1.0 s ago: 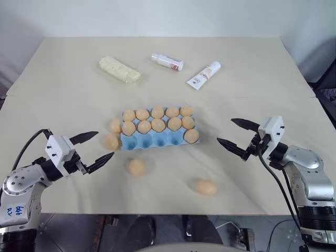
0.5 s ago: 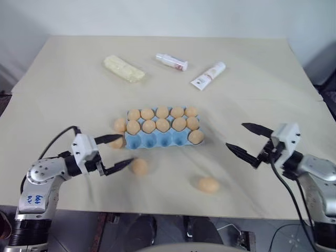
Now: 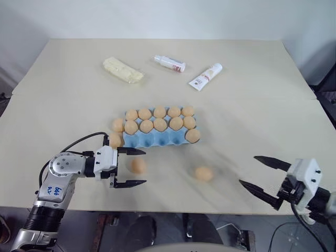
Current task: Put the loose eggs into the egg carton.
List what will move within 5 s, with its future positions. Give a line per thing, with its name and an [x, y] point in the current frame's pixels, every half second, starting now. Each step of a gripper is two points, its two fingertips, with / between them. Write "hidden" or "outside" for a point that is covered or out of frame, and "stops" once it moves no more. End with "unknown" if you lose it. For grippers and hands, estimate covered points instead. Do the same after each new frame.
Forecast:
brown egg: [204, 174] [207, 172] [201, 160] [188, 142] [181, 137] [177, 137] [180, 137] stops
brown egg: [138, 166] [141, 166] [136, 166] [138, 167] [140, 167] [139, 166] [144, 168] [156, 145] [165, 134] stops
left gripper: [146, 153]/[147, 181] [139, 159]/[140, 187] [129, 151]/[135, 177] [118, 150]/[128, 173] [112, 150]/[125, 171] [102, 163]/[112, 185] [148, 156]/[158, 177] [158, 136]/[166, 152] [163, 125]/[171, 139] [139, 125]/[149, 147] [97, 143]/[114, 159]
right gripper: [253, 157]/[238, 180] [211, 155]/[204, 178] [204, 153]/[193, 165] [193, 130]/[182, 148] [187, 120]/[177, 143] [222, 146]/[218, 176] [214, 145]/[210, 176] [210, 140]/[203, 169] [207, 137]/[198, 163] [204, 137]/[195, 163] [195, 132]/[187, 159]

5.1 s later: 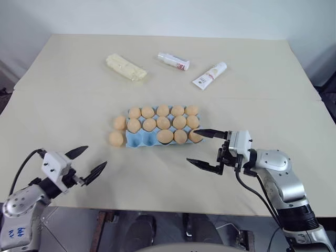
brown egg: [181, 137] [178, 136] [180, 135] [181, 135] [179, 136] [181, 136] [180, 136] [177, 136] [173, 139] stops
brown egg: [165, 136] [163, 136] [165, 135] [165, 135] [164, 135] [165, 135] [164, 135] [161, 136] [158, 137] stops
brown egg: [116, 139] [113, 138] [120, 133] [138, 131] [148, 137] [150, 137] [149, 138] [146, 138] [142, 138] stops
brown egg: [120, 123] [117, 123] [120, 123] [122, 121] hidden [121, 122] [119, 122] [115, 123] [112, 125] [106, 125] [118, 133]
left gripper: [88, 146]/[107, 161] [109, 127]/[125, 138] [122, 125]/[133, 134] [140, 118]/[151, 134] [130, 124]/[144, 143] [83, 138]/[102, 153] [93, 125]/[112, 135] [110, 112]/[125, 119] [110, 116]/[119, 120] [106, 116]/[113, 119] [119, 123]/[125, 130]
right gripper: [193, 131]/[186, 159] [191, 128]/[184, 156] [192, 129]/[184, 156] [194, 130]/[185, 157] [194, 129]/[184, 156] [191, 127]/[183, 155] [191, 127]/[182, 154] [192, 127]/[183, 154] stops

